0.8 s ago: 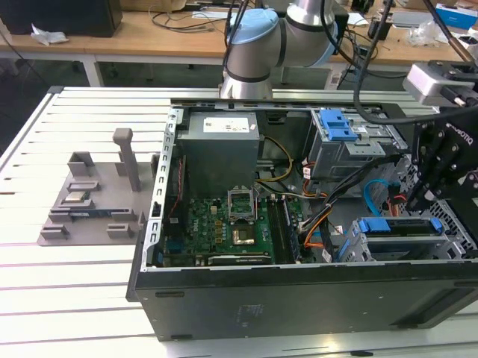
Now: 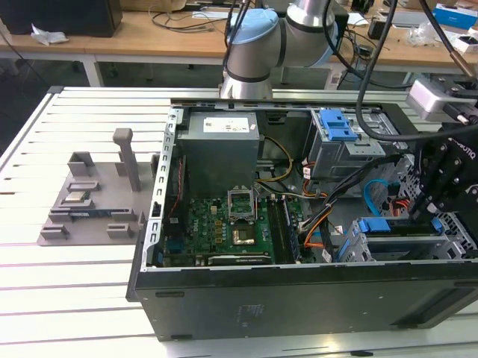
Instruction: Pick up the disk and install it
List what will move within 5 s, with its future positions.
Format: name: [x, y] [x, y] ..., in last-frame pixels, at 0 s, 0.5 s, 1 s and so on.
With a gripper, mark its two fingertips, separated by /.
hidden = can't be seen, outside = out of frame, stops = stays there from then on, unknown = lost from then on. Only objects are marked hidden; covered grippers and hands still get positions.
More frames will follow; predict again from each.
black robot gripper: [415, 223]/[411, 212] [415, 224]/[411, 213] [416, 225]/[411, 214] [419, 222]/[413, 211] [422, 215]/[416, 206] [425, 209]/[420, 201] [428, 203]/[424, 196] [430, 198]/[426, 191] [432, 198]/[422, 187] [427, 198]/[417, 185] [414, 198]/[407, 187]

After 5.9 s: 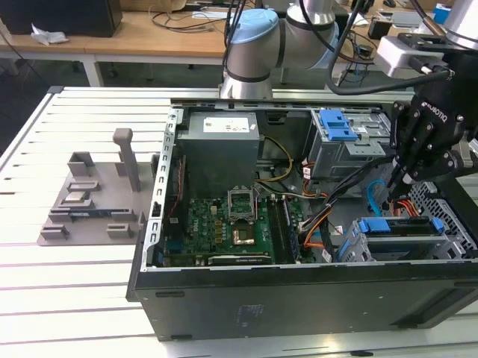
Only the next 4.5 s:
blue SATA cable: [373, 193] [373, 193] [376, 195] [380, 198] stops
black robot gripper: [390, 198]/[389, 190] [390, 198]/[389, 190] [393, 204]/[392, 196] [400, 214]/[397, 206] [401, 219]/[398, 210] [403, 222]/[398, 213] stops

